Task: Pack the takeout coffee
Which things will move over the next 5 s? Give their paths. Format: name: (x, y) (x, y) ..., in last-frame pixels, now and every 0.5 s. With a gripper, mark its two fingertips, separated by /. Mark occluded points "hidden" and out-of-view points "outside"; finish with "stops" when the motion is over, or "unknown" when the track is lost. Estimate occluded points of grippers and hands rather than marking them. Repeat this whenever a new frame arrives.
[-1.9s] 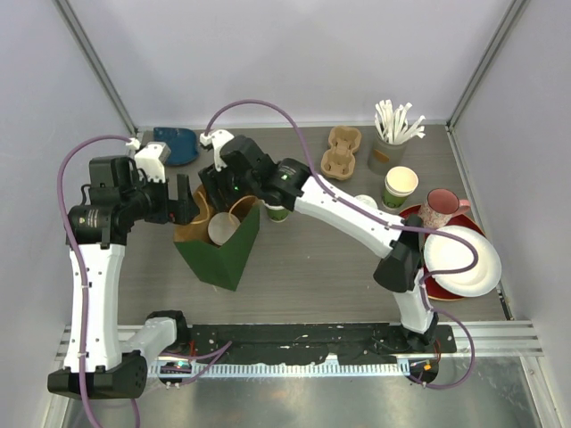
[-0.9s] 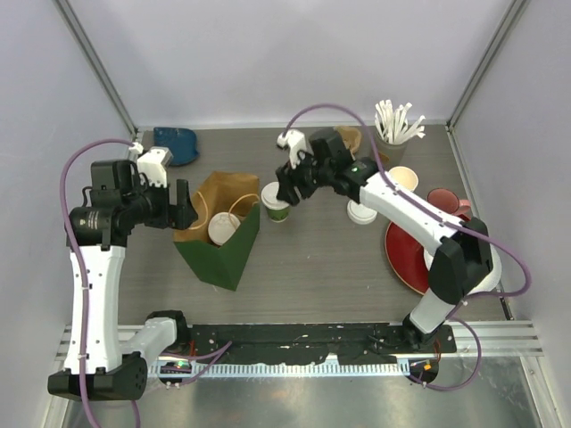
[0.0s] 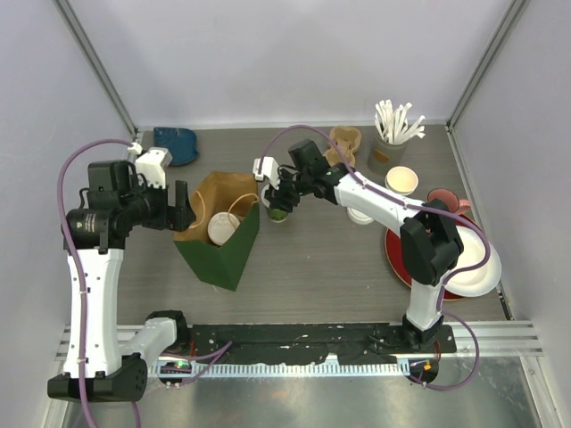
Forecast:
green coffee cup with white lid: (277, 202) (276, 200) (274, 199) (282, 196) (289, 166) (248, 149) (218, 191) (212, 221) hidden hidden hidden
robot's left gripper: (166, 211)/(195, 216) (166, 212)/(195, 218) (165, 213)/(195, 220) (160, 207)/(193, 215) (154, 202)/(186, 215) (152, 214)/(182, 225) (169, 223)/(180, 226) (183, 226)/(183, 226) stops
robot's right gripper: (270, 208)/(272, 194) (268, 204)/(269, 199) (270, 200)/(270, 200) (281, 189)/(281, 189) (289, 163)/(289, 163) (256, 133)/(256, 133) (216, 204)/(216, 204) (209, 226)/(209, 226) (210, 246)/(210, 246) (211, 254)/(211, 254) (214, 257)/(214, 257)

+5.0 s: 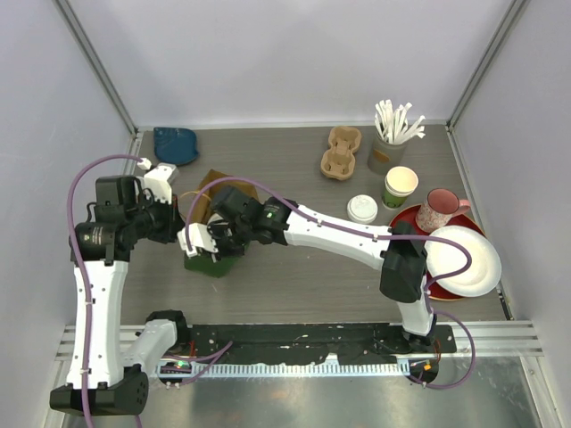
robot's left gripper: (187, 227)/(187, 227) (186, 226)/(186, 226) (186, 226)/(186, 226) (185, 226)/(185, 226) (185, 226)/(185, 226) (185, 226)/(185, 226) (185, 226)/(185, 226) (189, 226)/(189, 226) (194, 226)/(194, 226) (198, 225)/(198, 225) (200, 221)/(200, 221)
robot's right gripper: (214, 257)/(214, 257) (212, 256)/(212, 256) (214, 258)/(212, 245) (215, 247)/(211, 223) (218, 226)/(218, 196) (246, 162)/(263, 139) (253, 154)/(273, 135) (244, 171)/(260, 150) stops

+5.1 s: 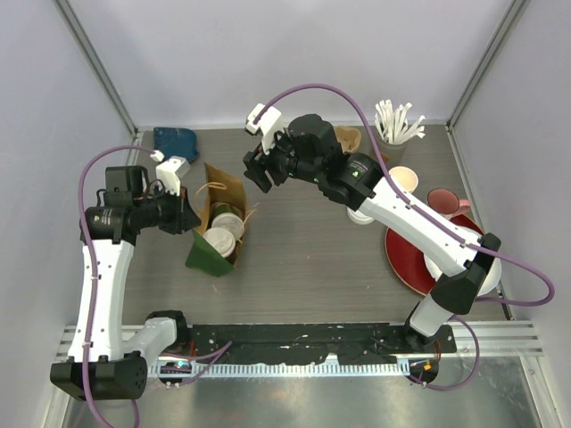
green paper bag: (219, 221) (219, 221) (214, 220) (208, 217) stops
green coffee cup with white lid: (219, 243) (219, 243) (212, 239) (203, 234) stops
green coffee cup with white lid: (227, 222) (227, 222) (221, 221) (214, 221) stops
white wrapped straw: (391, 127) (391, 127) (391, 127) (391, 127) (391, 127) hidden hidden hidden hidden (400, 118) (334, 110)
robot's left gripper: (200, 221)/(201, 221) (200, 220)/(200, 220) (194, 220)/(195, 220) (165, 216)/(191, 221) (148, 206)/(185, 213) (141, 202)/(179, 208) stops
robot's right gripper: (245, 174)/(261, 154) (245, 175)/(261, 154) (240, 181)/(254, 160) (248, 171)/(264, 152) (313, 118)/(337, 108) (354, 112)/(377, 108) (371, 116)/(385, 114) (379, 129)/(393, 128) (387, 134)/(387, 134) (410, 101)/(410, 101) (374, 92)/(374, 92)

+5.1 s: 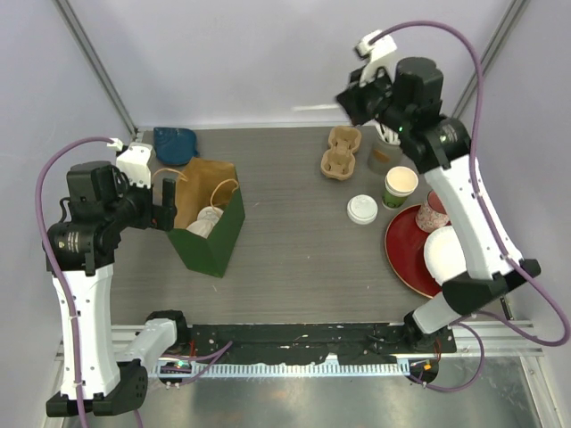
white wrapped straw: (319, 108) (254, 163) (218, 198) (217, 204) stops
white wrapped straw: (383, 127) (383, 127) (383, 127) (383, 127) hidden hidden hidden hidden (382, 103) (307, 87) (228, 142)
robot's right gripper: (337, 98)/(337, 98) (241, 154)/(241, 154) (219, 172)/(233, 151) (308, 110)/(327, 101) (369, 127)/(382, 124) (373, 128)/(379, 126) (377, 127)/(380, 126) (382, 123)/(382, 123) (399, 91)/(399, 91) (335, 61)/(335, 61) (210, 165)/(210, 165)

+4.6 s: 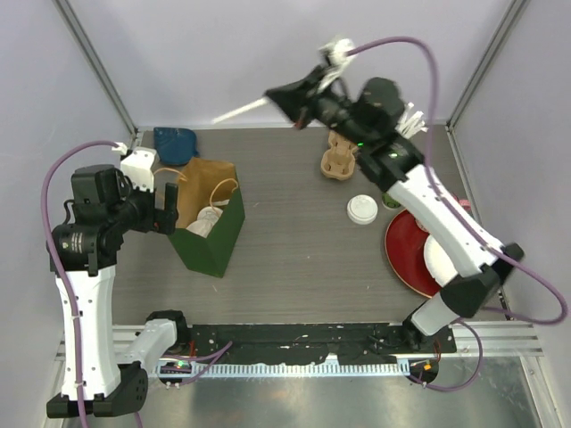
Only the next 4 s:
white wrapped straw: (242, 110) (222, 154) (200, 155) (218, 138) hidden hidden hidden hidden hidden
robot's left gripper: (139, 206)/(177, 213) (135, 207)/(174, 215) (136, 208)/(175, 216) (134, 208)/(174, 216) (128, 209)/(168, 214) (116, 208)/(158, 209) (106, 216)/(145, 206) (124, 237)/(157, 225) (143, 236)/(172, 225)
robot's right gripper: (264, 94)/(264, 94) (213, 162)/(213, 162) (210, 133)/(210, 133) (229, 118)/(229, 118) (206, 175)/(224, 152) (280, 127)/(310, 110) (364, 189)/(396, 187) (370, 205)/(401, 205) (380, 209)/(409, 216)

